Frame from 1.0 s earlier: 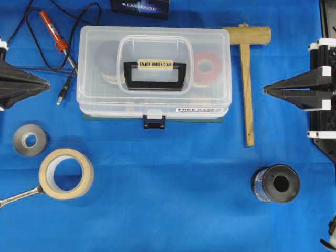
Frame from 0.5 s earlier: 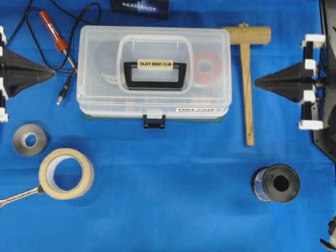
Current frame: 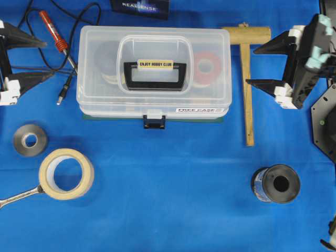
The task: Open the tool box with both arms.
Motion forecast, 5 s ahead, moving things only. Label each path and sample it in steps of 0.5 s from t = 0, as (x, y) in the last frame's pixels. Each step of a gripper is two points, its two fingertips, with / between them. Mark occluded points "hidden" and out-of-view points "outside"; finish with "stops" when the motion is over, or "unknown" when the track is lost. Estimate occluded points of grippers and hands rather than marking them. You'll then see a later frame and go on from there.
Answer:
clear plastic tool box: (154, 72) (154, 72) (154, 72) (154, 72) (155, 68) (155, 65) (155, 62) (155, 60) stops
robot's left gripper: (47, 34)/(58, 74) (73, 42)/(83, 79) (83, 46)/(92, 83) (82, 44)/(91, 81) (72, 27)/(84, 68) (67, 14)/(82, 55) outside/(82, 36) outside/(85, 22) outside/(88, 4) outside outside
robot's right gripper: (246, 83)/(257, 49) (231, 82)/(243, 49) (226, 80)/(238, 48) (227, 78)/(238, 45) (231, 71)/(243, 36) (231, 65)/(244, 30) (232, 47)/(249, 12) (232, 32)/outside (231, 14)/outside outside outside

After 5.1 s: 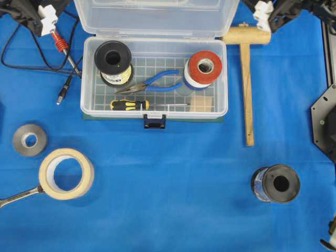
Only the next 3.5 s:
robot's left gripper: outside outside outside/(63, 12) (63, 49)/(67, 95) (54, 59)/(55, 104) (32, 64)/(34, 108) (34, 67)/(35, 111) (34, 68)/(35, 111)
robot's right gripper: outside outside (245, 22)/outside (229, 101)/(233, 61) (245, 106)/(249, 65) (265, 111)/(269, 72) (265, 115)/(269, 78) (265, 115)/(269, 78)

